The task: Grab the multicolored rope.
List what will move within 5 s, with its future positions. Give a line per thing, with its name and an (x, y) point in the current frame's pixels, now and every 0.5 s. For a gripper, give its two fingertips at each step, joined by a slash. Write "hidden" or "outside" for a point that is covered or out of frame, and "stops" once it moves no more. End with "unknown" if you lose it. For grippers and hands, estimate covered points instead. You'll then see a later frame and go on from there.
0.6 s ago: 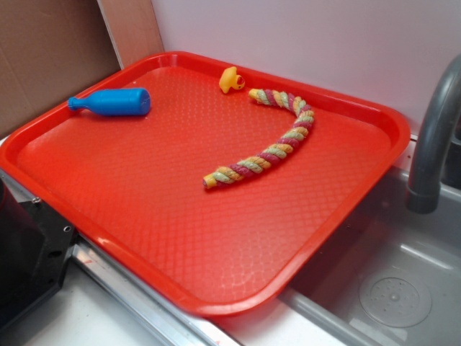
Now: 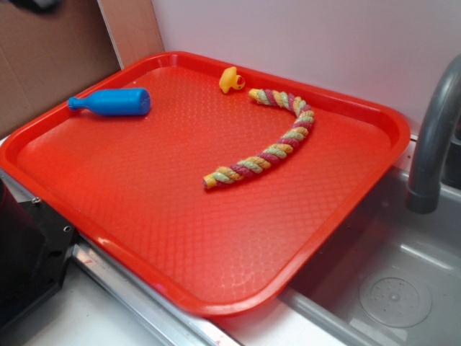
multicolored rope: (286, 143) (286, 143) (286, 143) (286, 143) (286, 143) (285, 143) (282, 143) (225, 100) (130, 20) (63, 0) (72, 0)
robot's right gripper: outside/(47, 10) (154, 78)/(199, 90) (231, 113)/(277, 127) (237, 115)/(282, 130) (256, 139)/(300, 157) (273, 146)/(317, 166) (277, 153)/(299, 163) (233, 100)/(251, 107) outside outside outside

